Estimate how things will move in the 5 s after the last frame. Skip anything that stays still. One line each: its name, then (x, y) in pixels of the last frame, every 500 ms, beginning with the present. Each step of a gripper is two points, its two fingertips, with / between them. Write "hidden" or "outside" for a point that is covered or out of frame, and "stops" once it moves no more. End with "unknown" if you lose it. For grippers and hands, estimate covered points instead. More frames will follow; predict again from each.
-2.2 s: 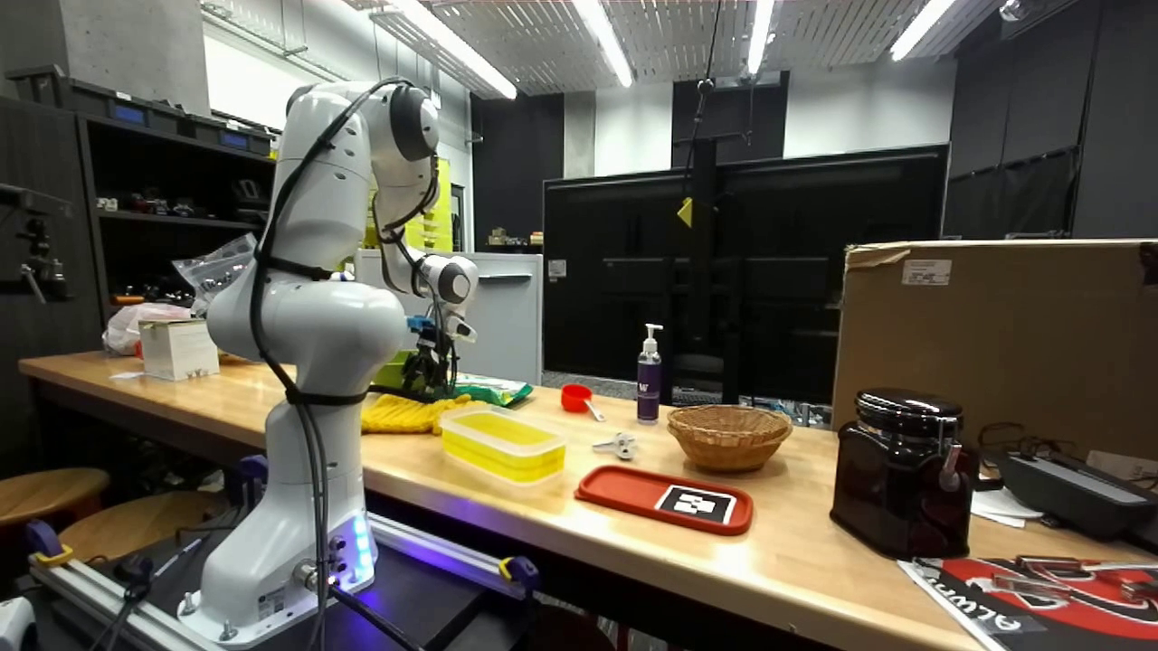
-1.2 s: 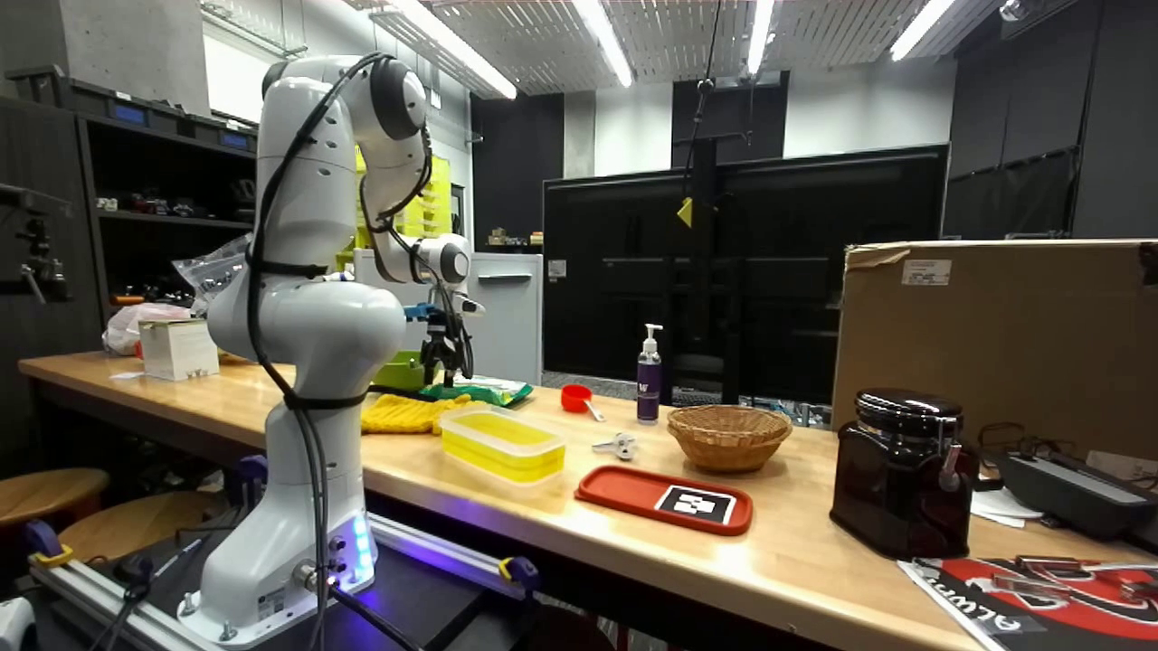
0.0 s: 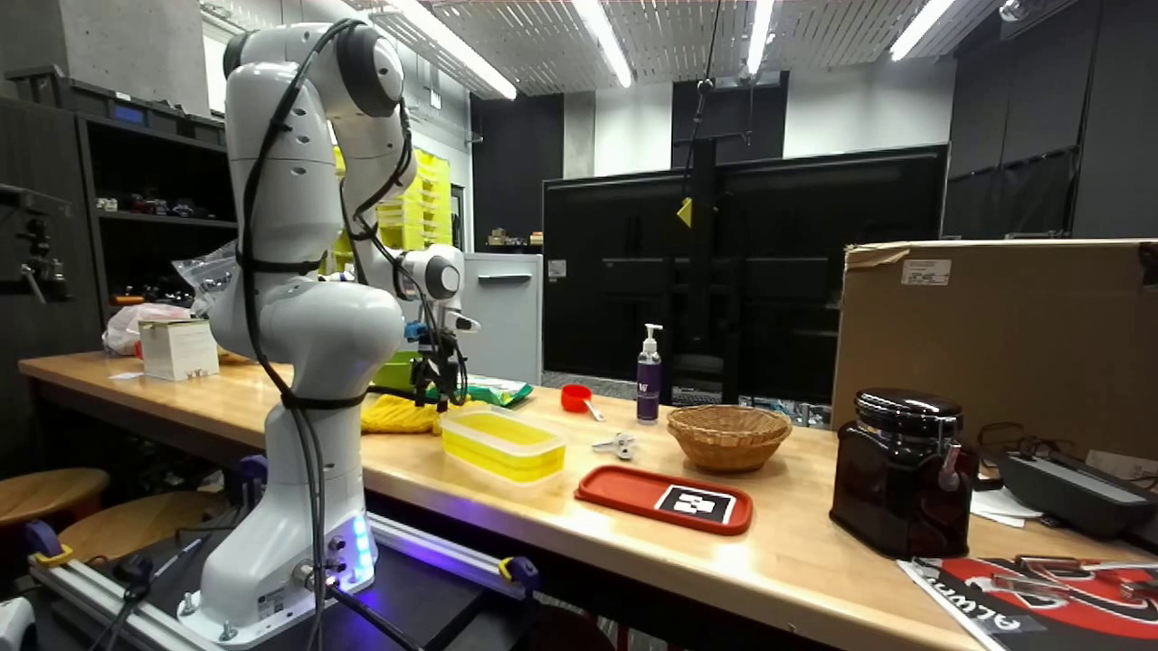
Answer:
yellow plastic container: (503, 443) (501, 443) (484, 440) (465, 438) (455, 438) stops
yellow knitted cloth: (398, 414) (396, 414) (387, 414) (379, 414) stops
gripper: (441, 412)/(420, 407) (430, 424)/(413, 413) (407, 423)/(399, 410) (391, 425)/(390, 411) (389, 425)/(393, 413) (391, 426)/(396, 417) (397, 426)/(401, 421) (404, 408)/(400, 398) (399, 388)/(392, 378) (399, 386)/(392, 378) (411, 389)/(401, 380)

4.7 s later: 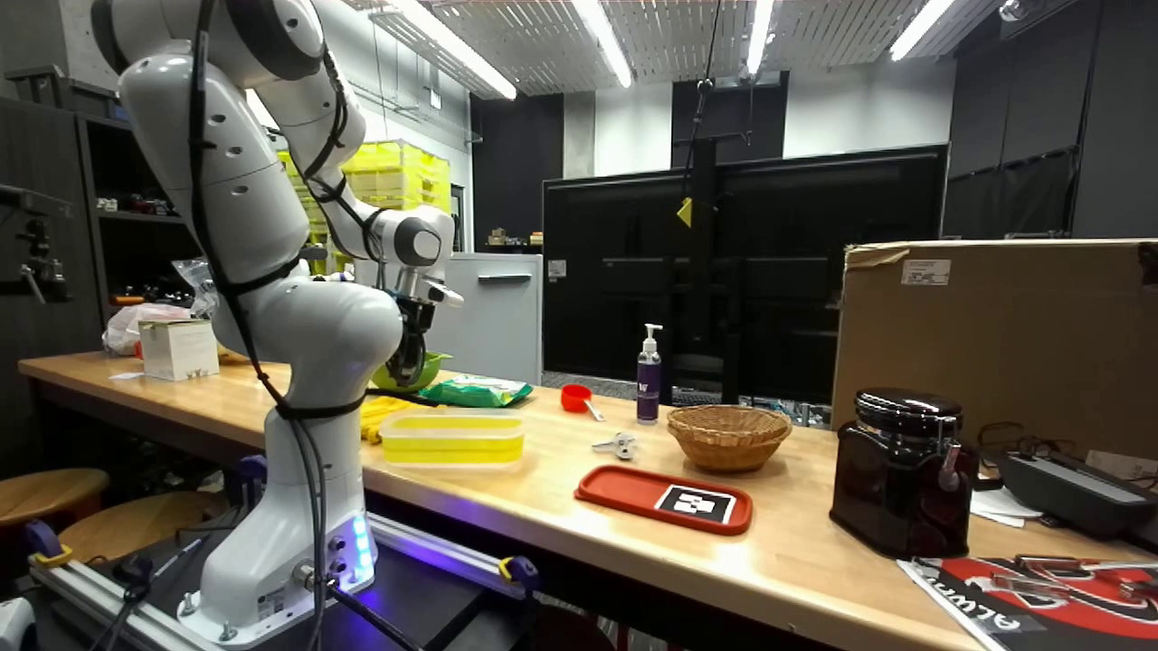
yellow knitted cloth: (373, 420) (373, 420) (373, 420) (373, 420) (376, 418) (379, 416) (382, 412) (380, 396) (386, 389) (391, 392) (382, 401)
gripper: (402, 386)/(395, 378) (416, 392)/(405, 383) (436, 410)/(422, 400) (450, 435)/(435, 421) (452, 441)/(441, 430) (440, 431)/(438, 430) (405, 405)/(405, 405) (380, 368)/(380, 368) (397, 361)/(396, 361) (414, 369)/(413, 369) (390, 381)/(389, 381)

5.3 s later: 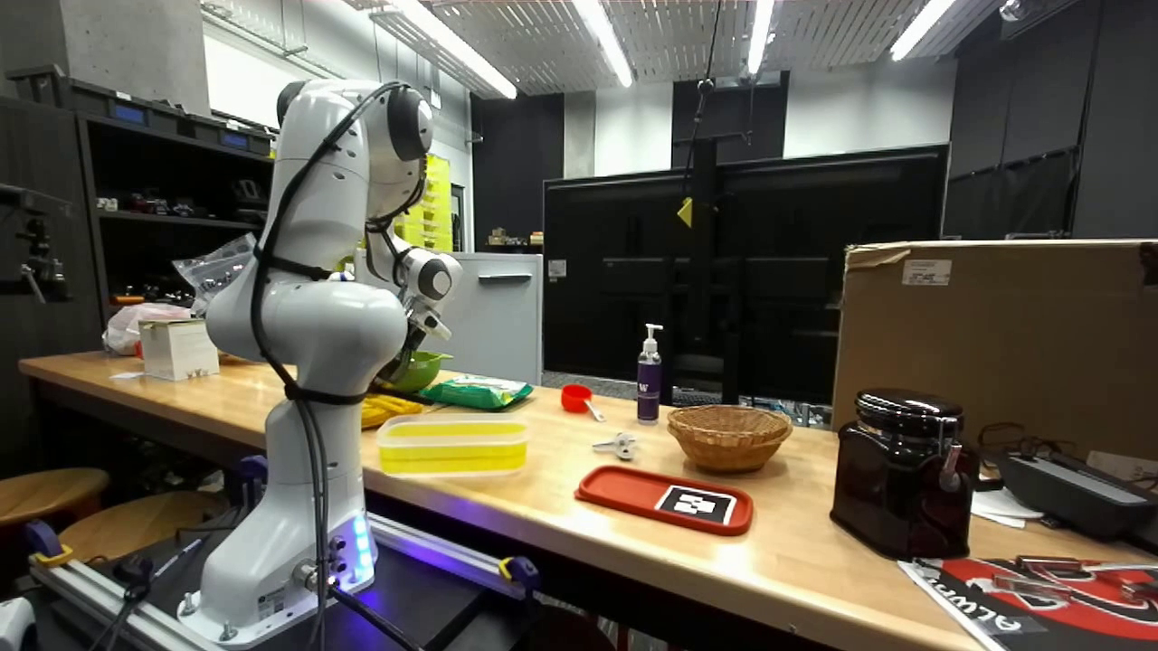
gripper: (372, 393)/(371, 392) (357, 409)/(357, 406) (344, 410)/(340, 404) (323, 408)/(316, 402) (323, 400)/(315, 396) (335, 384)/(327, 382) (319, 389)/(316, 389) (305, 404)/(306, 404) (307, 413)/(309, 412) (313, 419)/(310, 416) (327, 419)/(317, 413)

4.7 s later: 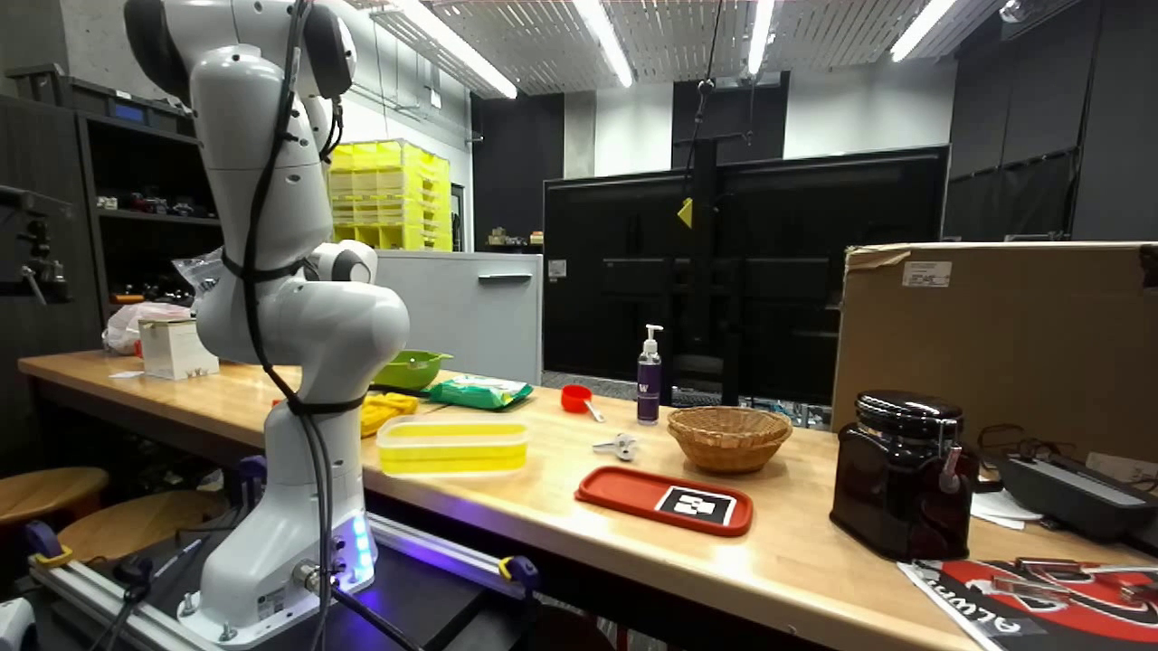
yellow knitted cloth: (365, 411) (365, 411) (365, 410) (365, 409) (351, 405) (328, 397) (298, 377) (304, 371) hidden hidden hidden
gripper: (319, 418)/(313, 414) (336, 421)/(322, 414) (345, 429)/(331, 422) (342, 426)/(338, 424) (327, 423)/(325, 422) (286, 397)/(283, 395) (251, 356)/(249, 353) (263, 323)/(264, 319) (293, 333)/(295, 329) (297, 355)/(299, 350) (304, 376)/(306, 372)

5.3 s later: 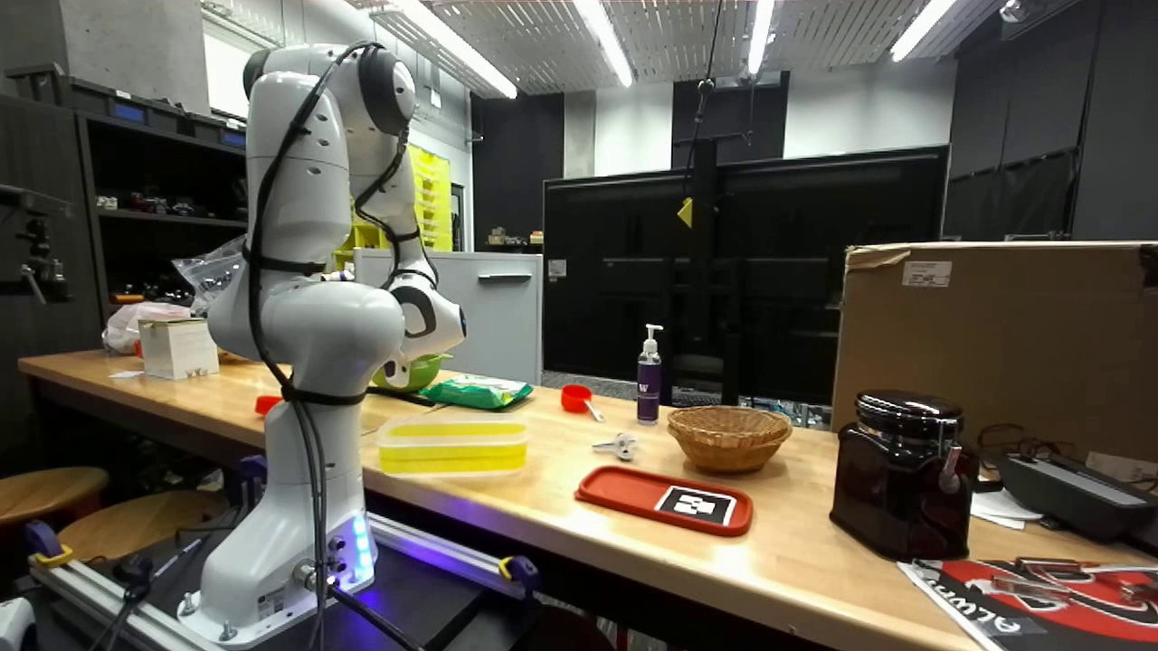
yellow knitted cloth: hidden hidden hidden (333, 400) (338, 400) (342, 399) (351, 397) (361, 395) stops
gripper: (299, 378)/(301, 376) (297, 383)/(298, 382) (307, 405)/(308, 404) (315, 411)/(316, 410) (324, 411)/(324, 410) (326, 410)/(326, 410) (340, 406)/(340, 404) (356, 400)/(353, 398) (362, 393)/(358, 391) (374, 376)/(369, 372) (387, 360)/(380, 354)

